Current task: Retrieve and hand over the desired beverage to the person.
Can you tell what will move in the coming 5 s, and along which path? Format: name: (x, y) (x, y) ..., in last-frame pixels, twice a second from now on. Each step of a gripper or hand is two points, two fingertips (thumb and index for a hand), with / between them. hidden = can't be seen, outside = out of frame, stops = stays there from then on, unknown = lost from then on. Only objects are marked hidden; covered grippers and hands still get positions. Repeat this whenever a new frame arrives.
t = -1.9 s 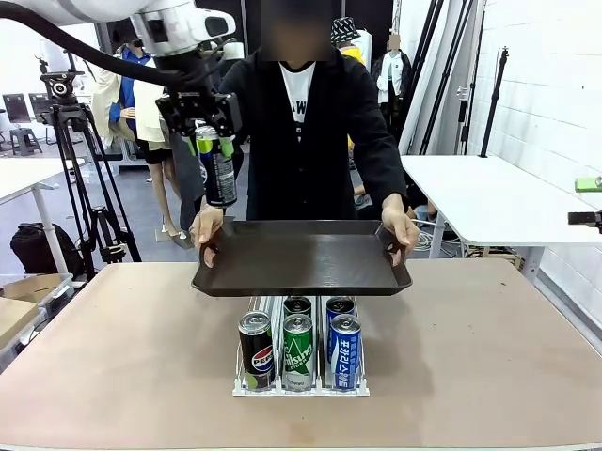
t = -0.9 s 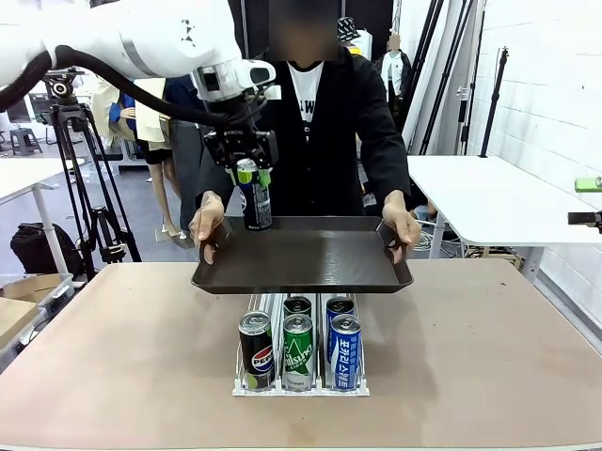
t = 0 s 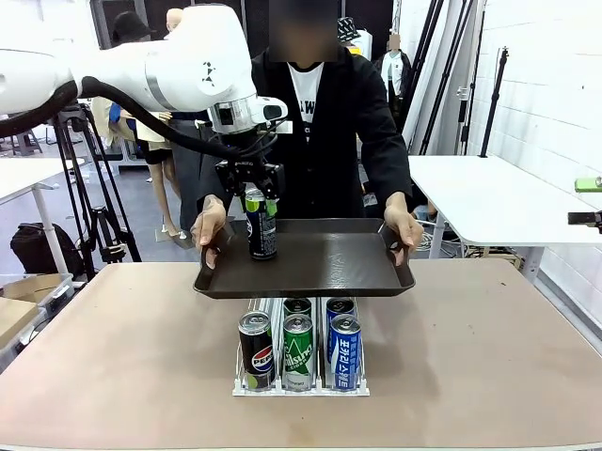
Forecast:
black Pepsi can: (262, 225) (260, 220) (260, 220) (260, 221) (260, 221) (261, 221) (261, 219) (262, 210) (268, 167) (271, 152) (277, 174)
dark brown serving tray: (304, 257) (303, 254) (302, 255) (302, 256) (302, 256) (303, 255) (303, 254) (303, 243) (304, 197) (303, 176) (304, 196)
hand on the left: (204, 244)/(212, 268) (202, 240)/(210, 264) (202, 240)/(210, 264) (202, 241)/(211, 265) (202, 241)/(211, 265) (203, 241)/(212, 266) (203, 239)/(212, 264) (206, 229)/(214, 252) (217, 187)/(226, 203) (226, 169)/(236, 180) (241, 191)/(247, 203)
hand on the right: (409, 243)/(398, 265) (408, 241)/(397, 262) (408, 241)/(396, 262) (407, 241)/(396, 262) (407, 241)/(395, 262) (407, 241)/(396, 262) (407, 240)/(396, 261) (404, 230)/(393, 250) (392, 184)/(384, 202) (376, 166)/(370, 180) (367, 186)/(364, 200)
robot's left gripper: (272, 215)/(248, 211) (272, 209)/(247, 205) (273, 179)/(238, 171) (269, 174)/(233, 164) (270, 174)/(234, 165) (270, 174)/(234, 165) (270, 174)/(234, 165) (242, 129)/(202, 126) (166, 98)/(129, 112) (104, 129)/(75, 156) (75, 153)/(61, 188)

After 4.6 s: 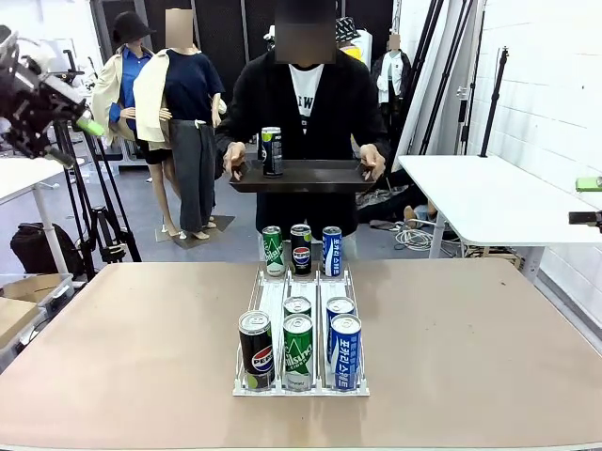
black Pepsi can: (272, 152) (278, 179) (281, 196) (281, 201) stops
dark brown serving tray: (303, 176) (305, 201) (307, 221) (306, 225) stops
blue Pocari Sweat can: (332, 252) (332, 252) (332, 252) (332, 252) (332, 252) (332, 252) (332, 245) (332, 207) (331, 164) stops
hand on the left: (228, 168)/(238, 179) (245, 197)/(249, 209) (248, 216)/(253, 225) (248, 220)/(252, 229) (247, 224)/(251, 233) stops
hand on the right: (372, 165)/(366, 179) (366, 192)/(363, 205) (364, 211)/(360, 225) (343, 220)/(355, 237) (326, 228)/(349, 247) (324, 234)/(344, 251) (323, 231)/(345, 244) (321, 200)/(344, 203) (320, 160)/(343, 155) stops
robot's left gripper: (99, 140)/(73, 168) (66, 154)/(55, 191) (20, 150)/(26, 196) (25, 179)/(30, 223) (28, 189)/(37, 235) stops

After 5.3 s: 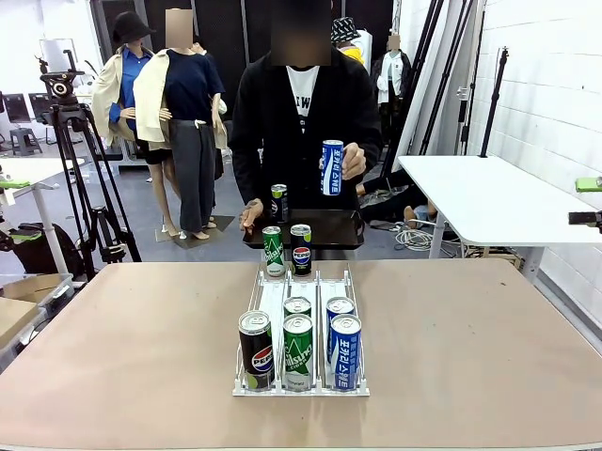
blue Pocari Sweat can: (331, 168) (332, 172) (332, 207) (331, 240) (330, 251) stops
hand on the right: (320, 163)/(343, 159) (321, 167)/(344, 163) (322, 199)/(344, 201) (321, 229)/(343, 235) (330, 230)/(355, 247) (354, 222)/(363, 239) (366, 220)/(363, 231) (366, 218)/(362, 229) (366, 216)/(361, 226) stops
robot's right gripper: (568, 219)/(576, 187) (568, 219)/(576, 187) (568, 219)/(576, 187) (568, 219)/(576, 187) (568, 219)/(576, 187) (568, 219)/(576, 187) (568, 219)/(576, 187) (568, 218)/(576, 186) (543, 220)/(548, 190) (500, 217)/(492, 189) (467, 217)/(448, 194)

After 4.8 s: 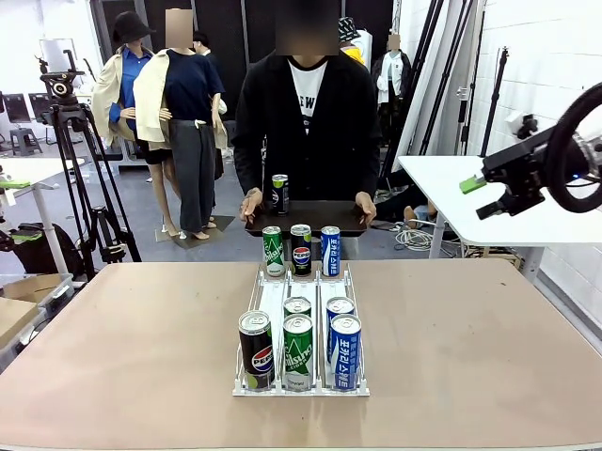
robot's right gripper: (479, 216)/(464, 190) (451, 223)/(428, 203) (426, 230)/(398, 214) (400, 245)/(367, 235) (376, 269)/(339, 267) (369, 293)/(330, 299) (363, 309)/(324, 321) (366, 315)/(326, 330) (366, 312)/(326, 328) (370, 323)/(331, 339) (369, 327)/(330, 342)

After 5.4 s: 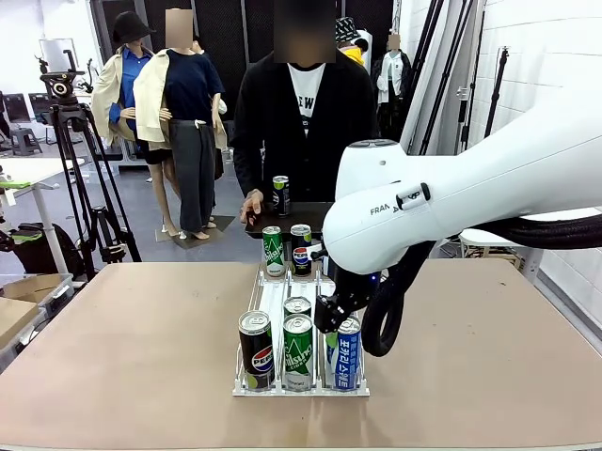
blue Pocari Sweat can: (345, 352) (345, 352) (345, 352) (345, 351) (347, 341) (354, 321) (371, 298) (408, 268) (466, 233) (509, 219) (518, 221)
blue Pocari Sweat can: (340, 335) (340, 335) (340, 335) (340, 335) (342, 342) (343, 350) stops
robot's right gripper: (368, 329)/(331, 343) (358, 334)/(335, 343) (358, 334)/(335, 343) (358, 334)/(335, 343) (357, 321)/(333, 332) (367, 304)/(342, 318) (377, 276)/(351, 291) (420, 242)/(394, 258) (480, 204)/(456, 218) (531, 195)/(507, 205) (531, 204)/(507, 213)

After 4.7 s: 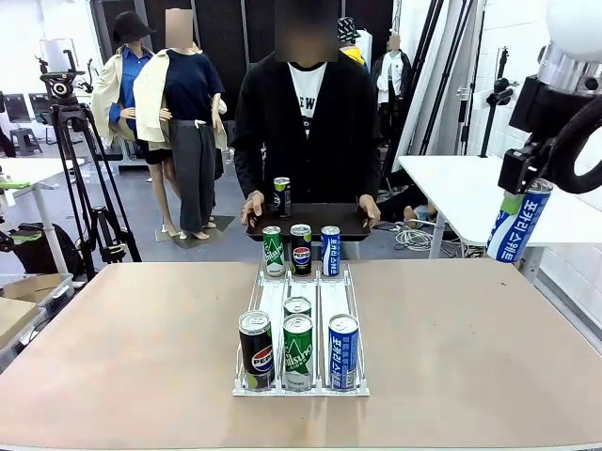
black Pepsi can: (282, 197) (281, 197) (280, 197) (277, 192) (273, 175) (271, 169) (262, 195) (263, 211) (259, 216) stops
dark brown serving tray: (309, 222) (308, 222) (306, 221) (303, 217) (302, 201) (305, 199) (302, 233) (307, 254) (302, 259) stops
blue Pocari Sweat can: (519, 219) (517, 223) (517, 223) (517, 223) (517, 223) (517, 223) (517, 223) (517, 223) (499, 215) (464, 193) (413, 189)
hand on the left: (258, 214)/(252, 226) (258, 214)/(252, 226) (256, 214)/(250, 226) (254, 209)/(247, 222) (250, 190)/(242, 206) (241, 184)/(232, 205) (218, 216)/(215, 241) (214, 238)/(213, 262) (210, 245)/(209, 268) (209, 245)/(208, 268) (205, 249)/(209, 268)
hand on the right: (371, 216)/(365, 226) (371, 216)/(364, 226) (369, 216)/(362, 226) (366, 211)/(361, 221) (368, 191)/(364, 206) (384, 184)/(378, 204) (398, 223)/(389, 241) (411, 241)/(401, 260) (407, 245)/(397, 266) stops
robot's right gripper: (533, 201)/(509, 210) (531, 205)/(507, 214) (531, 206)/(508, 215) (531, 206)/(508, 215) (531, 206)/(508, 215) (531, 206)/(508, 215) (531, 206)/(508, 215) (531, 206)/(508, 215) (516, 201)/(493, 210) (473, 174)/(450, 182) (421, 172)/(401, 177)

